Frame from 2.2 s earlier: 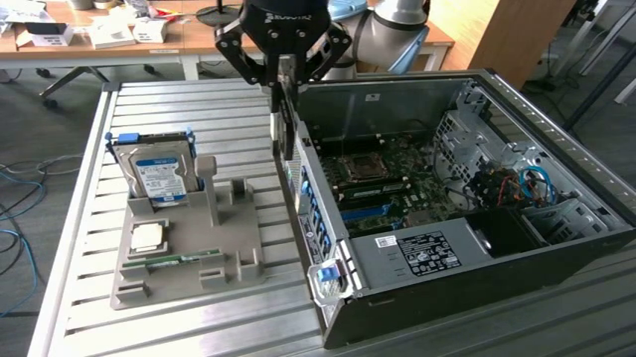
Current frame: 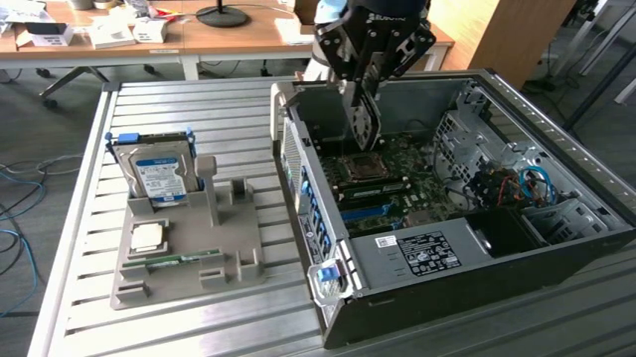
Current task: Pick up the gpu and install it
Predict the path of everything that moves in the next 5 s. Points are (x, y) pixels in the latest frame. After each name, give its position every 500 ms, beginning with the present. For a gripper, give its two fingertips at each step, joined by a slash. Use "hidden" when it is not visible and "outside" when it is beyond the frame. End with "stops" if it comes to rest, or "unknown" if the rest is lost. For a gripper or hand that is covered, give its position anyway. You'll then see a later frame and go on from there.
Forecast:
graphics card with black fan: (360, 103) (376, 102) (391, 101) (406, 100) (419, 99) (427, 98) (429, 97) (432, 97) (436, 97) stops
gripper: (364, 101)/(352, 102) (380, 99)/(368, 100) (395, 97)/(384, 98) (411, 96)/(399, 97) (425, 95)/(414, 95) (436, 94)/(425, 95) (436, 94)/(425, 95) (443, 93)/(432, 94) stops

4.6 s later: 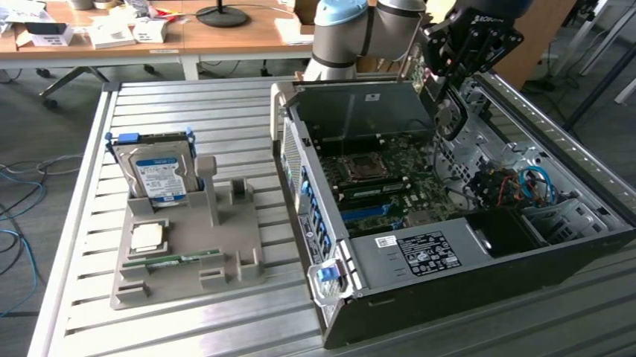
graphics card with black fan: (438, 97) (438, 97) (438, 97) (436, 97) (435, 97) (434, 97) (431, 97) (429, 97) stops

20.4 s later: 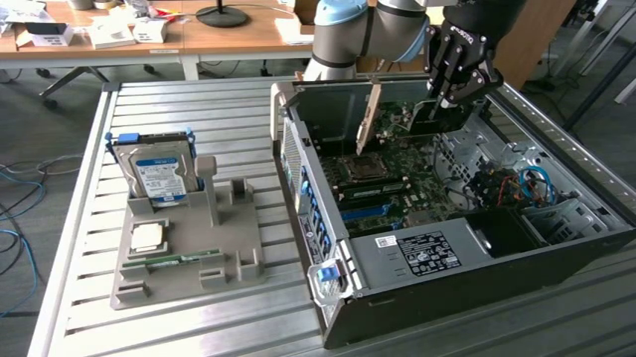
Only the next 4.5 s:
graphics card with black fan: (419, 116) (418, 116) (417, 116) (417, 117) (416, 117) (412, 118) (408, 119) stops
gripper: (430, 108)/(436, 116) (428, 109)/(434, 116) (428, 109)/(433, 116) (427, 109)/(433, 116) (427, 109)/(432, 117) (423, 110)/(429, 117) (420, 110)/(425, 118) stops

